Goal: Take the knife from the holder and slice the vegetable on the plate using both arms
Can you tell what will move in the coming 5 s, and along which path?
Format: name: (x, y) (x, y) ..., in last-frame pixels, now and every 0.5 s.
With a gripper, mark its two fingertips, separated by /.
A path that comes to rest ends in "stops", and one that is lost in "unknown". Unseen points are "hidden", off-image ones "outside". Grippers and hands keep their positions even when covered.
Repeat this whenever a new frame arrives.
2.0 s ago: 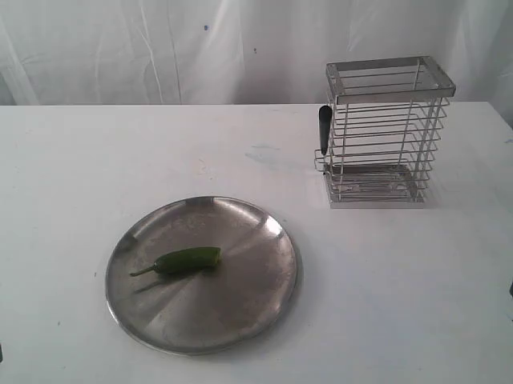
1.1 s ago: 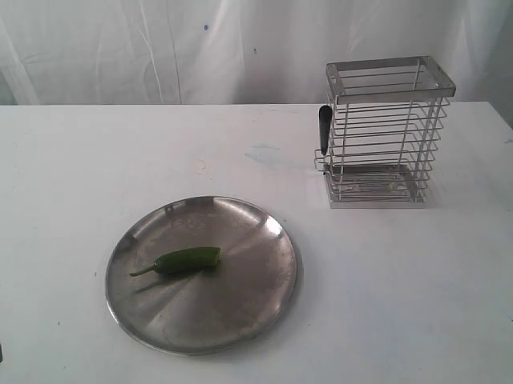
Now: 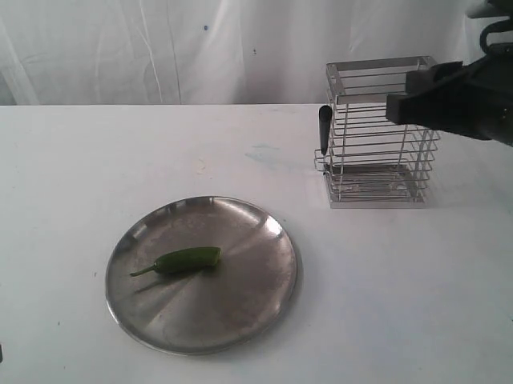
black knife: (325, 142) (325, 142) (325, 142) (325, 142) (325, 142) (325, 142) (329, 137) (344, 121) (343, 130) (241, 227) (227, 231)
right gripper: (401, 108)/(410, 78) (390, 196)/(399, 170) (329, 116)/(353, 126) (305, 124)/(330, 125) (299, 133)/(334, 127) (308, 130)/(334, 126) (326, 123)/(337, 121) (345, 104)/(357, 102) (347, 115)/(361, 112) (246, 220)/(264, 207) (232, 224)/(252, 208)

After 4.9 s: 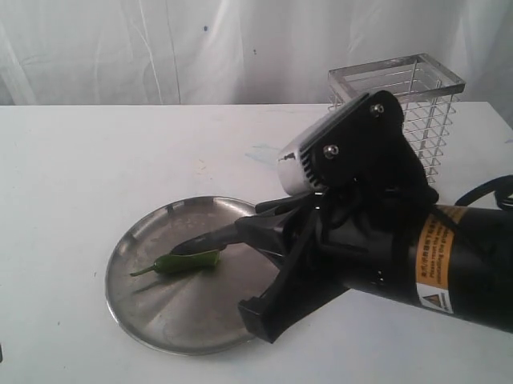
black knife: (232, 234) (204, 219) (151, 173) (123, 150) (138, 132) (163, 165) (167, 183) (192, 195) (182, 167) (193, 168) (219, 168)
left gripper: outside outside outside outside (88, 214)/(84, 206) (117, 188)/(113, 181) (126, 179)/(122, 172) (129, 189)/(125, 182) (143, 207)/(140, 200) (152, 175)/(148, 169) (156, 172)/(149, 162)
right gripper: (237, 227)/(256, 211) (213, 211)/(232, 195) (186, 166)/(210, 146) (169, 140)/(195, 121) (186, 123)/(212, 106) (199, 163)/(221, 148) (204, 208)/(223, 193) (222, 211)/(240, 197) (216, 190)/(235, 177) (227, 205)/(246, 194) (249, 211)/(265, 201)

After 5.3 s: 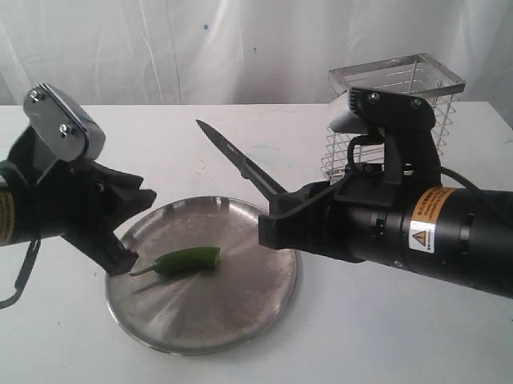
black knife: (246, 167) (248, 170) (246, 167) (249, 189) (252, 218) (241, 226) (230, 235) (219, 243) (213, 247) (218, 244) (215, 248)
green pepper: (183, 261) (183, 261) (188, 255) (184, 241) (178, 225) (176, 236) (175, 248) (173, 257) stops
left gripper: (155, 196)/(142, 181) (176, 237)/(160, 209) (181, 255)/(173, 231) (183, 246)/(174, 226) (186, 230)/(173, 214) (177, 226)/(164, 210) (168, 222)/(155, 205) (159, 219)/(147, 201) stops
right gripper: (271, 205)/(285, 196) (272, 207)/(286, 198) (270, 204)/(285, 196) (273, 222)/(287, 214) (277, 246)/(289, 237) (266, 254)/(278, 244) (254, 261)/(266, 251) (242, 268)/(254, 259) (237, 272)/(249, 262) (241, 270)/(253, 259) (238, 274)/(250, 264)

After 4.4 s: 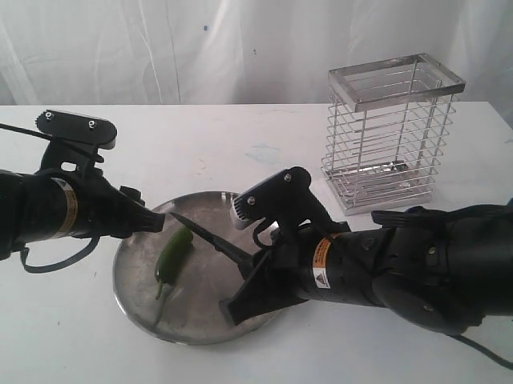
black knife: (219, 243) (215, 247) (214, 249) (214, 248) (215, 248) (216, 250) (218, 251) (220, 253) (219, 253) (217, 255) (212, 242)
green pepper: (173, 257) (172, 257) (171, 257) (173, 257) (174, 258) (175, 258) (176, 258) (176, 258) (163, 262) (138, 269) (127, 273)
left gripper: (157, 221)/(144, 203) (160, 219)/(147, 202) (162, 216)/(149, 199) (163, 212)/(151, 195) (169, 203)/(159, 188) (191, 185)/(185, 176) (199, 205)/(193, 196) (202, 213)/(197, 205) (203, 202)/(198, 194) (201, 185)/(196, 177) (191, 192)/(185, 184)
right gripper: (242, 269)/(254, 258) (239, 273)/(251, 263) (237, 275)/(248, 266) (237, 274)/(248, 264) (237, 275)/(248, 265) (238, 283)/(250, 273) (240, 285)/(251, 275) (241, 287)/(252, 277) (241, 287)/(252, 277) (239, 286)/(251, 276) (236, 274)/(248, 264)

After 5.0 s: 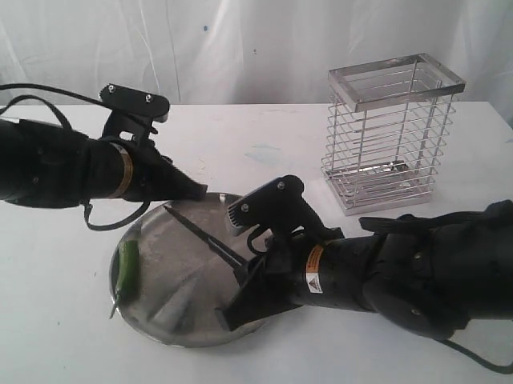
black knife: (212, 242) (214, 236) (216, 231) (218, 226) (218, 225) (217, 225) (217, 224) (229, 224) (243, 230) (226, 250) (222, 256)
green pepper: (127, 273) (127, 273) (127, 273) (127, 273) (127, 273) (127, 273) (144, 270) (159, 258) (177, 270) stops
left gripper: (191, 192)/(185, 184) (181, 216)/(176, 202) (170, 240)/(166, 220) (160, 264)/(157, 238) (156, 273)/(145, 253) (152, 282)/(132, 268) (155, 278)/(135, 270) (167, 268)/(149, 254) (187, 265)/(173, 246) (191, 247)/(183, 219) (191, 245)/(184, 218)
right gripper: (236, 274)/(248, 264) (240, 268)/(251, 258) (243, 263)/(255, 253) (246, 258)/(258, 247) (245, 257)/(258, 247) (244, 257)/(257, 246) (244, 257)/(256, 246) (255, 254)/(268, 243) (266, 260)/(278, 249) (249, 278)/(261, 269) (244, 285)/(255, 275)

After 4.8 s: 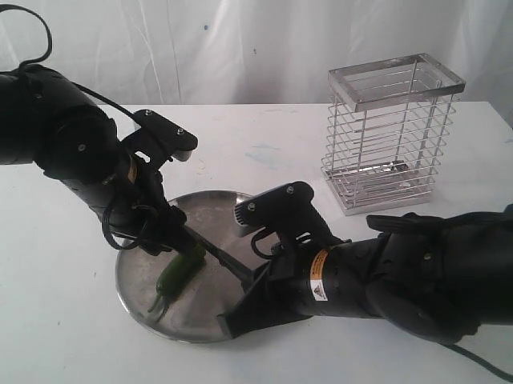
black knife: (222, 256) (221, 257) (220, 258) (220, 258) (220, 260) (220, 262) (220, 262) (220, 263) (223, 266) stops
left gripper: (191, 245)/(184, 218) (191, 245)/(185, 218) (191, 245)/(185, 218) (192, 245)/(185, 218) (196, 230)/(190, 212) (200, 214)/(196, 207) (204, 233)/(199, 226) (205, 247)/(200, 240) (212, 237)/(207, 231) (211, 241)/(206, 235) (211, 243)/(206, 237)
right gripper: (244, 284)/(256, 274) (244, 285)/(255, 275) (243, 287)/(254, 277) (242, 288)/(253, 278) (243, 293)/(254, 283) (244, 298)/(255, 289) (244, 298)/(255, 289) (244, 298)/(255, 289) (248, 302)/(258, 292) (248, 302)/(259, 293) (250, 305)/(261, 296)

